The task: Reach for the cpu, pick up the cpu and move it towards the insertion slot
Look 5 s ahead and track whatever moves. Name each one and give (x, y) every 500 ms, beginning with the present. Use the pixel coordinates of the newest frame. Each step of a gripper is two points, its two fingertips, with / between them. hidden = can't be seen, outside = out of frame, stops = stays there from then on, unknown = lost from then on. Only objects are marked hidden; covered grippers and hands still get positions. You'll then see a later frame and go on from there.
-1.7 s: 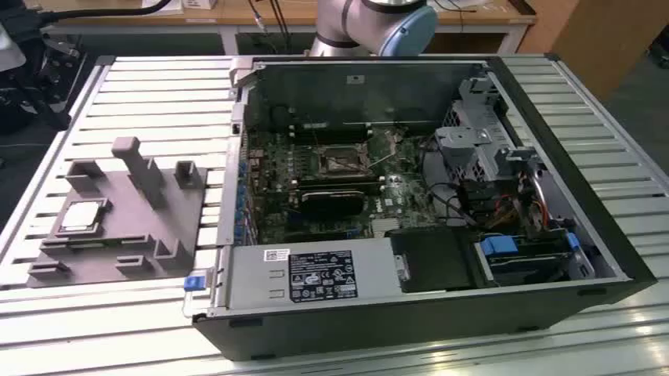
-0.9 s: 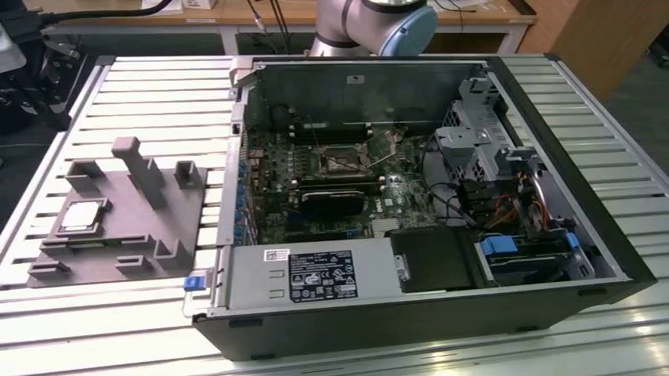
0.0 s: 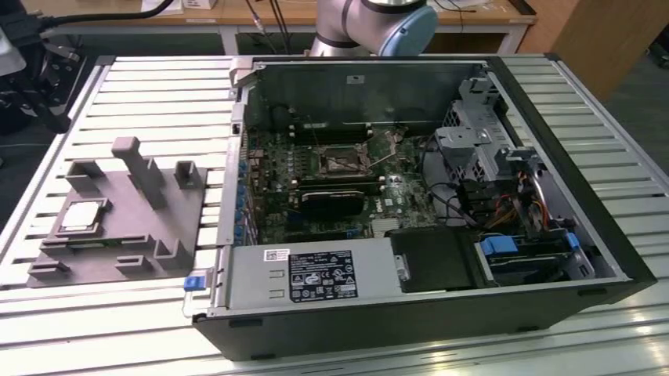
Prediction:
black two-finger gripper: (59, 132)/(65, 131) (58, 133)/(64, 132) (57, 134)/(63, 133) (56, 135)/(63, 134) (56, 137)/(62, 136) (55, 138)/(61, 137) (54, 140)/(60, 139) (53, 142)/(59, 141) (52, 144)/(59, 143) (52, 146)/(59, 145) (52, 150)/(59, 149)

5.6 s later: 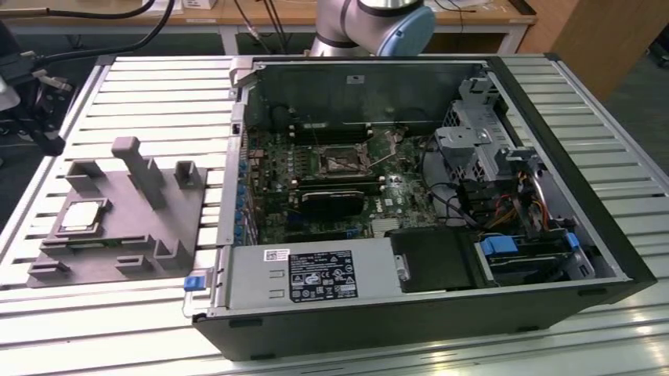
black two-finger gripper: (52, 155)/(59, 154) (52, 159)/(59, 158) (52, 163)/(59, 162) (52, 167)/(59, 166) (53, 171)/(60, 170) (54, 175)/(60, 174) (55, 179)/(62, 178) (57, 184)/(63, 183) (58, 188)/(65, 187) (60, 192)/(66, 191) (61, 196)/(68, 195)

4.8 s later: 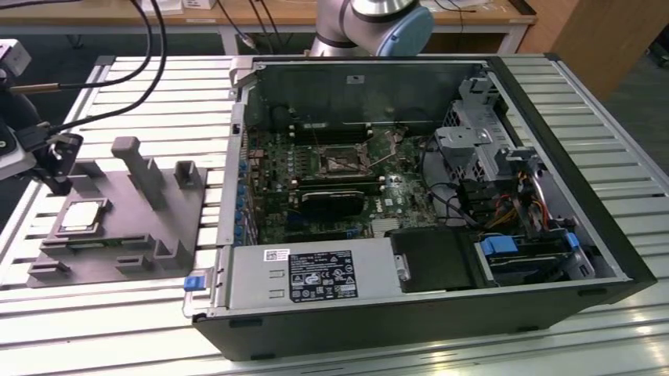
black two-finger gripper: (61, 194)/(67, 193) (63, 198)/(69, 197) (65, 202)/(71, 201) (67, 206)/(73, 205) (68, 210)/(74, 209) (69, 213)/(76, 212) (71, 216)/(77, 215) (68, 216)/(80, 215) (65, 216)/(84, 215) (61, 216)/(87, 214) (50, 216)/(96, 213)

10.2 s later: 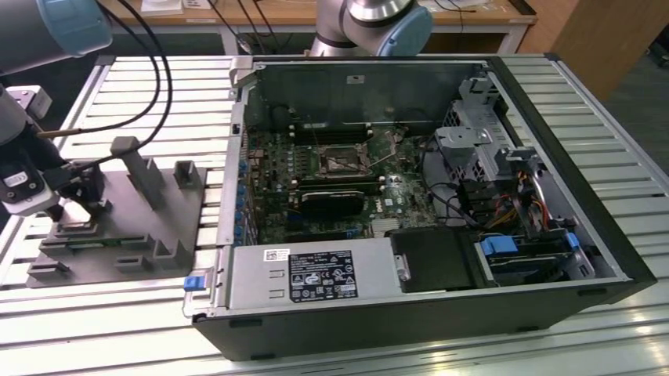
silver square CPU: (77, 213) (74, 210) (71, 208) (69, 206) (66, 203) (63, 200) (59, 196) (56, 192) (52, 189) (48, 184) (44, 180)
black two-finger gripper: (56, 219)/(96, 216) (54, 217)/(94, 214) (52, 214)/(92, 211) (49, 212)/(90, 209) (47, 209)/(88, 206) (43, 207)/(86, 204) (40, 204)/(83, 201) (36, 201)/(80, 198) (32, 197)/(77, 194) (27, 192)/(73, 189) (22, 187)/(68, 184)

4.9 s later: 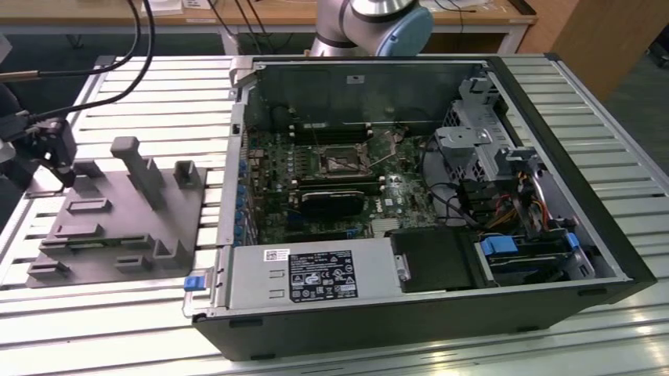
silver square CPU: (45, 181) (40, 176) (36, 172) (30, 167) (25, 162) (20, 157) (15, 152) (13, 149) hidden hidden hidden
black two-finger gripper: (23, 188)/(69, 185) (18, 184)/(65, 180) (13, 179)/(60, 175) (7, 173)/(56, 170) (5, 168)/(52, 165) (3, 163)/(47, 160) (1, 158)/(43, 155) (0, 152)/(38, 149) (0, 146)/(33, 143) (0, 140)/(28, 137) (0, 134)/(23, 130)

